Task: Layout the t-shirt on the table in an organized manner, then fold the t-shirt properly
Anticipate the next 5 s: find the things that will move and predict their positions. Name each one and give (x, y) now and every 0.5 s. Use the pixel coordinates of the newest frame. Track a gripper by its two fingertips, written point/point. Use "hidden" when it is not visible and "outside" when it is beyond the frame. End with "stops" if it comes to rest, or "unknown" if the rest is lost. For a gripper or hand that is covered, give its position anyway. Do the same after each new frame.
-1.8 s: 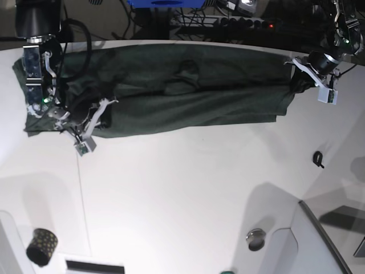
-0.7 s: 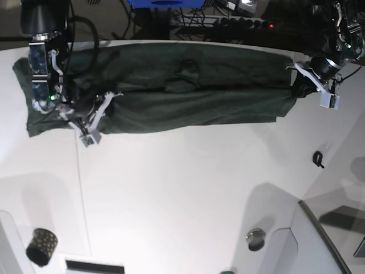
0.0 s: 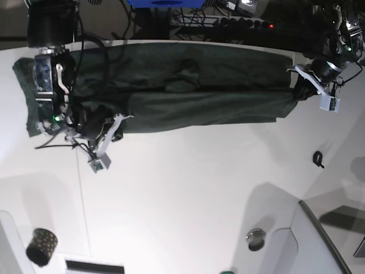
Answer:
dark green t-shirt: (151, 88) (151, 87) (151, 86) (151, 85) (150, 85) (150, 84) (149, 84) (149, 85) (149, 86) (168, 90) (180, 93)
robot's left gripper: (297, 99)/(296, 98) (296, 97)/(296, 97) (298, 98)/(297, 97) (297, 97)/(296, 97) (297, 97)/(296, 97) (298, 97)/(298, 97) (342, 86)/(318, 86) (302, 91)/(282, 93) (269, 91)/(264, 91) (286, 114)/(285, 114) (286, 114)/(284, 113)
robot's right gripper: (126, 138)/(125, 139) (129, 105)/(128, 105) (127, 96)/(126, 96) (130, 140)/(129, 140) (147, 105)/(146, 105) (147, 103)/(147, 103) (148, 115)/(148, 116) (138, 122)/(138, 123) (129, 127)/(128, 127) (104, 122)/(103, 122) (99, 115)/(99, 115)

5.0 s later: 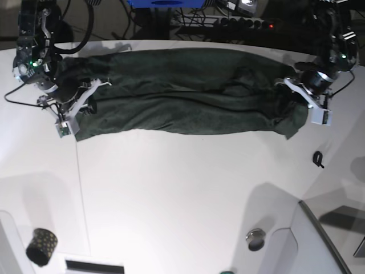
dark green t-shirt: (180, 93) (163, 93) (155, 93) stops
robot's left gripper: (286, 114)/(284, 113) (195, 111)/(192, 109) (172, 93)/(169, 91) (164, 99)/(162, 98) (161, 102)/(151, 95) (133, 104)/(124, 94) (267, 98)/(267, 98) (322, 70)/(322, 70) stops
robot's right gripper: (99, 115)/(99, 115) (96, 115)/(96, 115) (96, 115)/(95, 115) (96, 115)/(95, 115) (96, 118)/(95, 118) (96, 118)/(95, 118) (153, 100)/(152, 101) (171, 59)/(153, 70) (170, 48)/(151, 59) (156, 58)/(154, 59) (149, 56)/(139, 61)

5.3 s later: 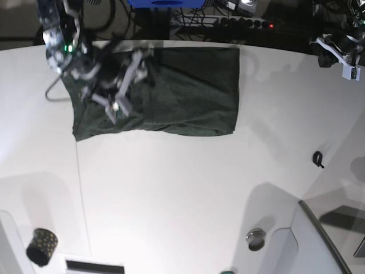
dark green t-shirt: (154, 92) (154, 92) (154, 92) (153, 92) (154, 92) (155, 92) (154, 92) (155, 93) (159, 95) (170, 98) (177, 98)
robot's left gripper: (322, 65)/(322, 65) (319, 64)/(319, 64) (319, 64)/(319, 64) (318, 69)/(318, 69) (286, 77)/(286, 77) (234, 89)/(234, 89) (223, 89)/(223, 89) (222, 94)/(222, 94) (220, 92)/(220, 92) (210, 96)/(210, 96) (210, 97)/(210, 97)
robot's right gripper: (159, 83)/(138, 95) (165, 119)/(145, 127) (147, 140)/(127, 146) (67, 112)/(42, 107) (82, 102)/(61, 99) (111, 85)/(89, 88) (120, 98)/(100, 99) (115, 97)/(105, 97) (112, 104)/(110, 104) (152, 108)/(151, 109) (176, 103)/(174, 103)

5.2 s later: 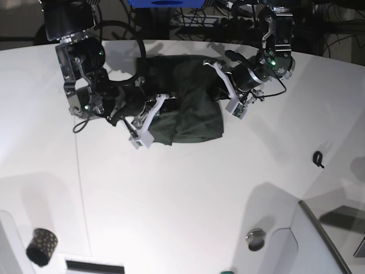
robot's left gripper: (210, 97)/(210, 97) (211, 97)/(211, 97) (227, 105)/(227, 105) (285, 83)/(285, 83) (321, 75)/(321, 75) (316, 75)/(316, 75) stops
robot's right gripper: (176, 105)/(174, 105) (202, 102)/(201, 103) (211, 100)/(196, 104) (231, 95)/(216, 102) (151, 127)/(150, 127) (153, 125)/(152, 125) (202, 122)/(201, 122) (190, 105)/(189, 105) (188, 82)/(187, 82) (221, 79)/(220, 80) (212, 116)/(212, 116)

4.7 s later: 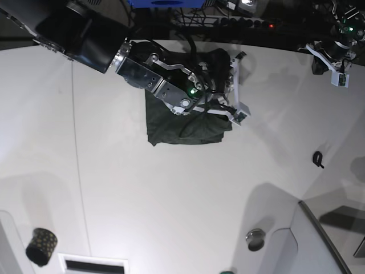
robot's left gripper: (316, 73)/(316, 73) (317, 72)/(317, 72) (312, 77)/(312, 77) (312, 74)/(312, 74) (312, 73)/(312, 73) (312, 74)/(312, 74) (310, 72)/(310, 72) (235, 140)/(235, 140) (204, 129)/(204, 129) (212, 120)/(212, 120) (211, 121)/(211, 121)
robot's right gripper: (234, 81)/(234, 81) (219, 130)/(214, 133) (246, 111)/(228, 136) (233, 119)/(221, 138) (225, 136)/(225, 137) (221, 151)/(219, 153) (207, 163)/(194, 170) (158, 137)/(157, 137) (161, 131)/(161, 131) (140, 119)/(140, 120) (166, 111)/(166, 111)

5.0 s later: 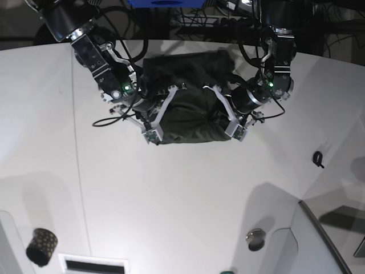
dark green t-shirt: (188, 98) (187, 98) (186, 98) (186, 98) (190, 100) (198, 100) (196, 104) (186, 113) (170, 110) (163, 108) (162, 107)
robot's left gripper: (211, 121)/(211, 121) (221, 128)/(221, 128) (264, 118)/(257, 117) (238, 106)/(219, 105) (210, 102)/(206, 102) (212, 114)/(210, 111) (205, 118)/(205, 115) (180, 133)/(181, 130) (166, 127)/(167, 124) (157, 124)/(157, 120) (157, 124)/(157, 121)
robot's right gripper: (166, 111)/(166, 111) (166, 122)/(166, 122) (118, 134)/(118, 134) (109, 129)/(108, 129) (109, 127)/(108, 127) (82, 133)/(82, 133) (63, 129)/(62, 129) (60, 116)/(60, 116) (53, 116)/(53, 116) stops

